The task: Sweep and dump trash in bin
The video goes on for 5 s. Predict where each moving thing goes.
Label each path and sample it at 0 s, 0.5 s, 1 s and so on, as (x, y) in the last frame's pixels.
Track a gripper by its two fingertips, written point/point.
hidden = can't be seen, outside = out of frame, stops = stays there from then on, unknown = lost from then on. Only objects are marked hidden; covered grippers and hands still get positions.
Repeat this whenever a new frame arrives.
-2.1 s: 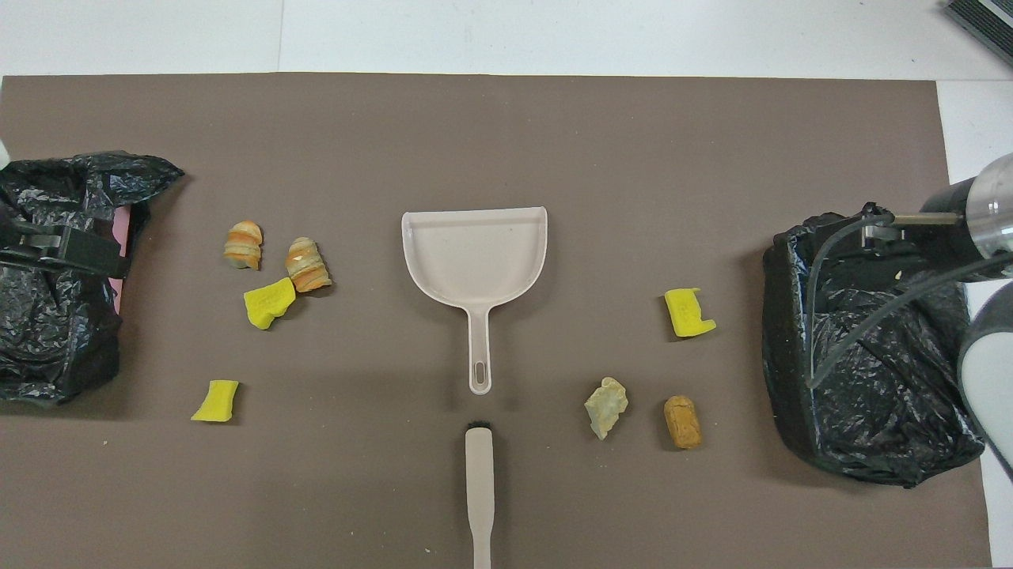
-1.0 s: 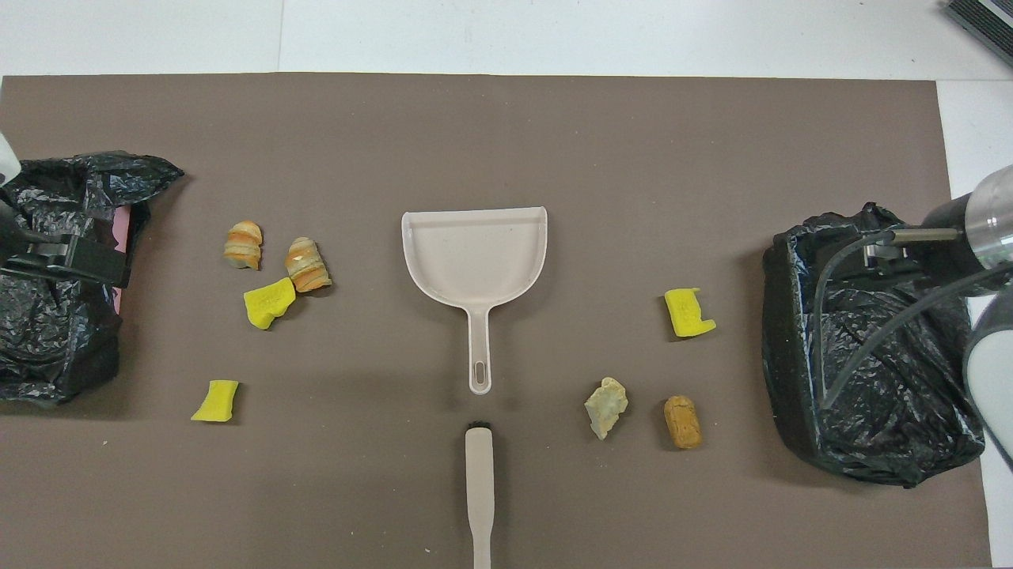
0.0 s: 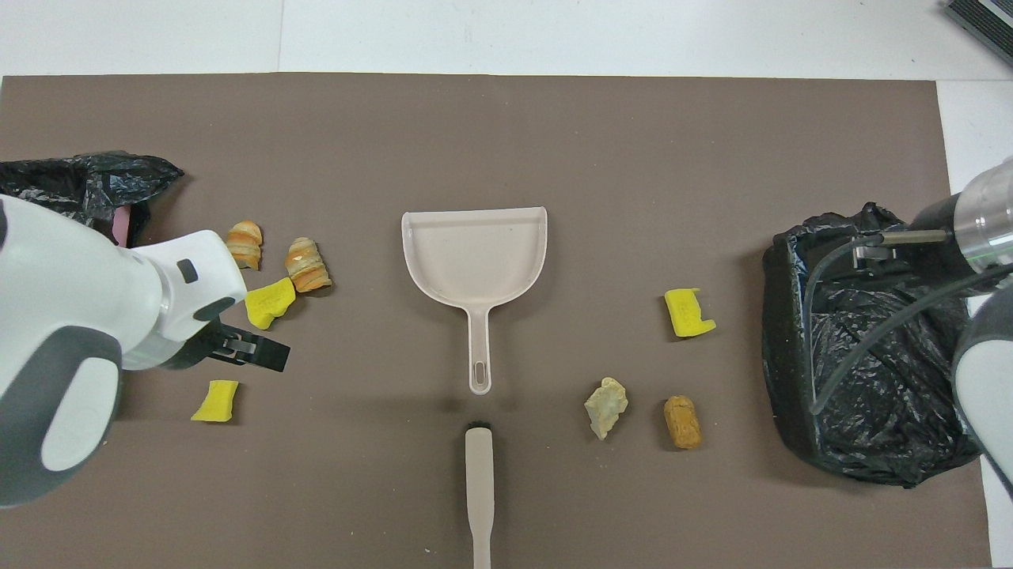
beige dustpan: (476, 278) (476, 278) (476, 278) (476, 278) (476, 278) (476, 278) (467, 278) (477, 271) (497, 262) (513, 270) (519, 278)
beige hand brush: (480, 512) (480, 512) (480, 512) (480, 512) hidden (480, 512) (450, 506) (396, 475) (326, 439) (271, 444) (228, 451)
robot's left gripper: (275, 358)/(204, 341) (385, 414)/(318, 402) (477, 489)/(414, 482) (511, 548)/(450, 540) (501, 555)/(467, 551) (484, 559)/(467, 558) (461, 560)/(444, 559) (407, 500)/(390, 501) (344, 458)/(326, 462) (253, 471)/(233, 479) (208, 488)/(189, 498)
robot's right gripper: (905, 277)/(815, 276) (849, 259)/(762, 264) (679, 262)/(604, 268) (563, 305)/(497, 312) (509, 328)/(448, 335) (504, 337)/(456, 343) (495, 340)/(476, 345) (522, 319)/(503, 328) (562, 292)/(550, 308) (599, 270)/(595, 290) (591, 267)/(591, 286)

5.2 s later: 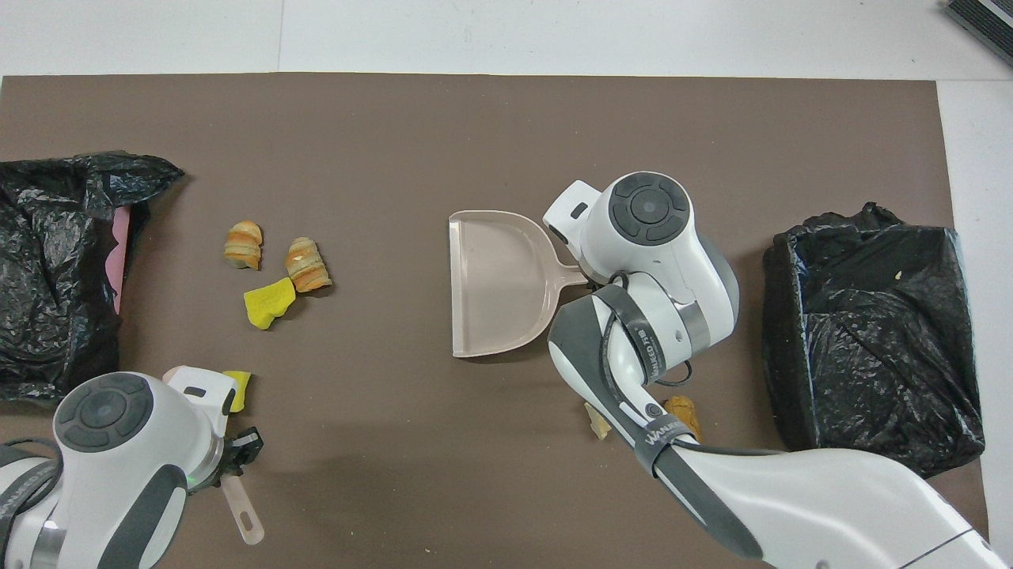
beige hand brush: (212, 454) (261, 390) (274, 331) (202, 304) (203, 285) (249, 274) (324, 283) (413, 315) (377, 332) (327, 351) (274, 382)
small striped croissant: (244, 245) (244, 245) (244, 245) (244, 245) (244, 245) (283, 241) (357, 249) (443, 272) (478, 293) (503, 310) (503, 310)
tapered striped croissant: (307, 264) (320, 254) (354, 229) (358, 228) (358, 228) (358, 228) (400, 236) (501, 256) (512, 260) stops
yellow-green sponge piece: (269, 302) (284, 290) (322, 259) (324, 259) (324, 259) (332, 258) (393, 269) (528, 297) stops
small yellow sponge piece: (230, 390) (290, 344) (328, 321) (326, 326) (326, 326) (326, 326) (326, 326) hidden hidden hidden (326, 326)
robot's left gripper: (231, 469)/(213, 479) (279, 405)/(263, 412) (302, 352)/(285, 357) (210, 332)/(192, 334) (202, 300)/(185, 301) (253, 299)/(236, 299) (318, 303)/(303, 301) (415, 340)/(399, 337) (448, 363)/(431, 362) (325, 371)/(307, 375) (283, 402)/(266, 408)

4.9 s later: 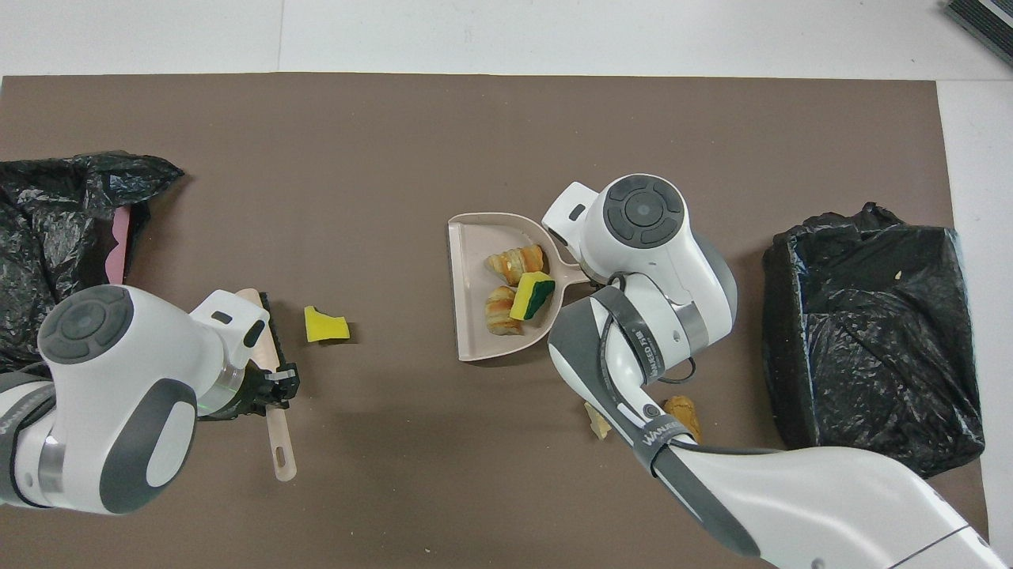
beige dustpan: (521, 284) (521, 284) (521, 284) (521, 284) (521, 284) (521, 284) (521, 284) (525, 280) (545, 266) (641, 255) (776, 249)
beige hand brush: (268, 379) (318, 386) (411, 387) (454, 387) (477, 386) (496, 387) (484, 412) (470, 415) (446, 419) (439, 438) (446, 460)
small striped croissant: (503, 310) (503, 310) (503, 310) (503, 310) (511, 312) (515, 313) (514, 314) (517, 311) (536, 298) (629, 291) (760, 289)
tapered striped croissant: (516, 262) (516, 262) (516, 262) (516, 262) (516, 263) (516, 264) (516, 264) (520, 261) (540, 248) (634, 236) (765, 228)
yellow-green sponge piece: (532, 296) (532, 296) (532, 296) (532, 296) (535, 299) (537, 300) (537, 300) (541, 297) (559, 284) (658, 277) (798, 275)
small yellow sponge piece: (326, 326) (352, 325) (433, 322) (467, 317) (489, 318) hidden (476, 335) (485, 334) (504, 322) (597, 317) (729, 319)
robot's left gripper: (282, 399)/(264, 405) (325, 405)/(309, 409) (430, 411)/(414, 412) (468, 413)/(452, 414) (481, 401)/(464, 402) (517, 400)/(500, 401) (495, 438)/(477, 439) (483, 434)/(465, 437) (462, 431)/(444, 435) (446, 465)/(429, 469) (462, 477)/(437, 482)
robot's right gripper: (595, 261)/(598, 280) (595, 261)/(598, 280) (595, 261)/(598, 280) (595, 261)/(598, 280) (596, 261)/(598, 280) (596, 261)/(598, 280) (596, 261)/(598, 280) (599, 260)/(601, 279) (614, 253)/(615, 272) (698, 221)/(699, 242) (873, 229)/(875, 253)

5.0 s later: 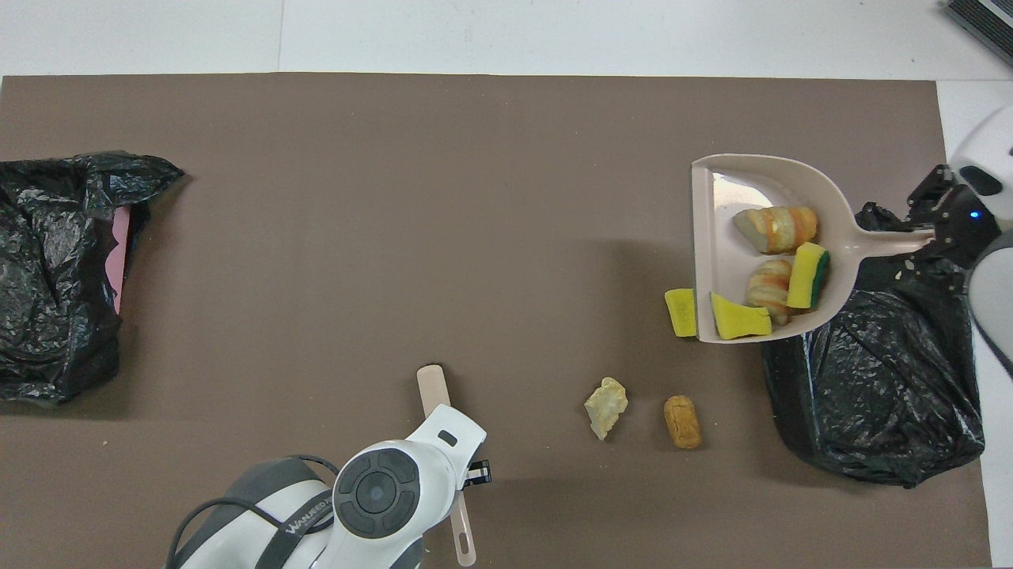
beige dustpan: (787, 248) (884, 289) (946, 325) (956, 331) (955, 328) (960, 330) (944, 303) (906, 260) (764, 213) (613, 177) (523, 174)
small striped croissant: (771, 289) (868, 327) (933, 359) (945, 366) (926, 359) (860, 355) (831, 354) (829, 354) (829, 354) hidden (829, 354)
tapered striped croissant: (776, 228) (869, 266) (933, 301) (946, 307) (910, 301) (850, 277) (829, 266) (828, 264) (828, 264) hidden (828, 264)
yellow-green sponge piece: (809, 275) (907, 315) (975, 348) (987, 351) (960, 342) (881, 320) (841, 306) (830, 299) stops
small yellow sponge piece: (739, 319) (837, 358) (903, 394) (917, 400) (883, 385) (877, 395) (882, 403) (882, 403) hidden hidden (882, 403)
robot's left gripper: (463, 475)/(434, 482) (429, 397)/(370, 417) (362, 307)/(303, 324) (261, 275)/(194, 282) (173, 266)/(96, 265) (130, 257)/(42, 256) (123, 260)/(36, 260) (127, 271)/(40, 270) (130, 279)/(43, 277) (125, 279)/(38, 278) (122, 279)/(34, 278)
robot's right gripper: (888, 231)/(890, 256) (1002, 276)/(1007, 301) outside outside outside outside outside outside (889, 198)/(887, 227) (700, 209)/(686, 232) (568, 242)/(547, 252)

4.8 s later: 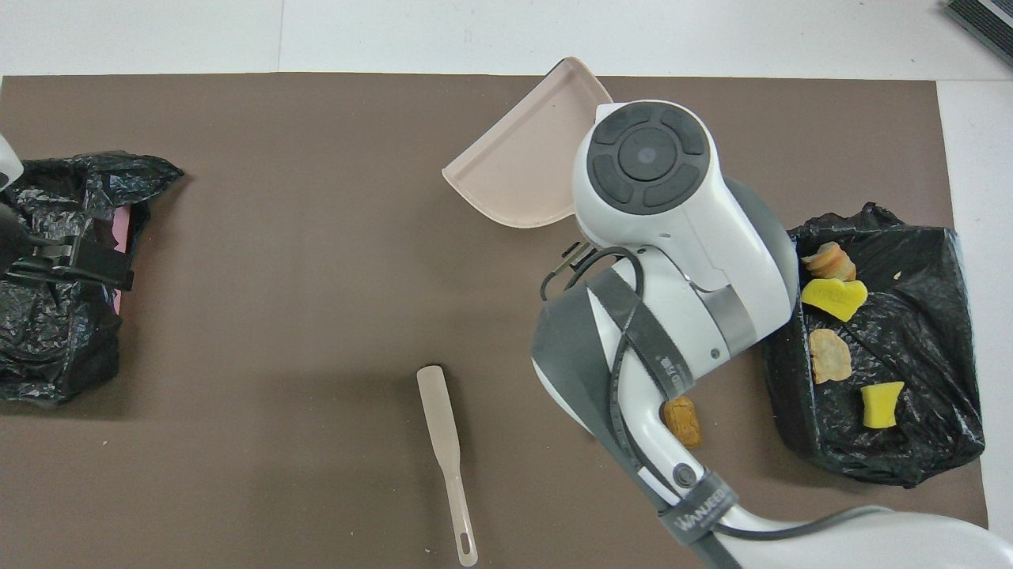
beige dustpan: (546, 163) (499, 186) (450, 239) (434, 250) (436, 250) (437, 250) (437, 250) (437, 250) (437, 250) (435, 249) (396, 225)
robot's left gripper: (122, 279)/(34, 278) (122, 279)/(34, 278) (122, 279)/(34, 278) (122, 279)/(35, 278) (132, 278)/(45, 276) (189, 265)/(110, 262) (314, 249)/(245, 250) (418, 262)/(357, 263) (453, 301)/(394, 301) (443, 315)/(421, 315) (403, 293)/(383, 293)
robot's right gripper: (624, 224)/(605, 241) (528, 258)/(506, 263) (457, 301)/(437, 302) (447, 308)/(427, 308) (454, 307)/(421, 308) (456, 315)/(401, 315) (489, 414)/(417, 420) (509, 492)/(444, 507) (486, 504)/(439, 519) (482, 507)/(449, 519) (470, 516)/(453, 522)

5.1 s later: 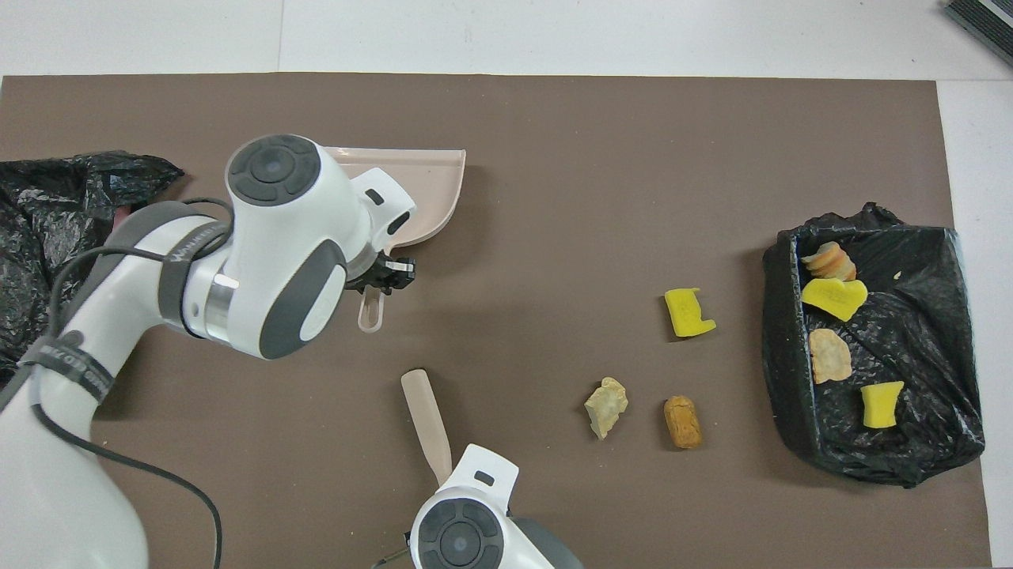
beige dustpan: (385, 218) (298, 185) (265, 214) (258, 258) (331, 306) (390, 370) (423, 388) (447, 396) (454, 388) (432, 340) (402, 319)
beige hand brush: (438, 465) (482, 457) (618, 452) (718, 448) (727, 464) (678, 461) (617, 455) (541, 451) (511, 445) (591, 368) (671, 330)
pale dumpling: (606, 406) (606, 406) (606, 406) (606, 406) (606, 406) (605, 406) (564, 403) (492, 396) (474, 386) (444, 340) (413, 321)
brown nugget: (682, 422) (682, 422) (682, 422) (682, 422) (679, 422) (652, 420) (591, 414) (516, 410) (493, 400) (467, 351) (438, 332)
robot's left gripper: (381, 284)/(360, 283) (266, 268)/(243, 264) (188, 287)/(170, 276) (157, 317)/(148, 298) (236, 327)/(234, 306) (296, 379)/(297, 358) (340, 410)/(338, 389) (361, 423)/(359, 402) (375, 412)/(372, 392) (348, 372)/(344, 352) (300, 348)/(296, 328)
robot's right gripper: (469, 516)/(452, 523) (511, 519)/(492, 525) (644, 523)/(624, 524) (731, 507)/(711, 505) (742, 532)/(722, 529) (690, 524)/(670, 521) (635, 516)/(617, 513) (552, 513)/(533, 512) (524, 509)/(504, 510) (607, 422)/(588, 426) (722, 375)/(703, 379)

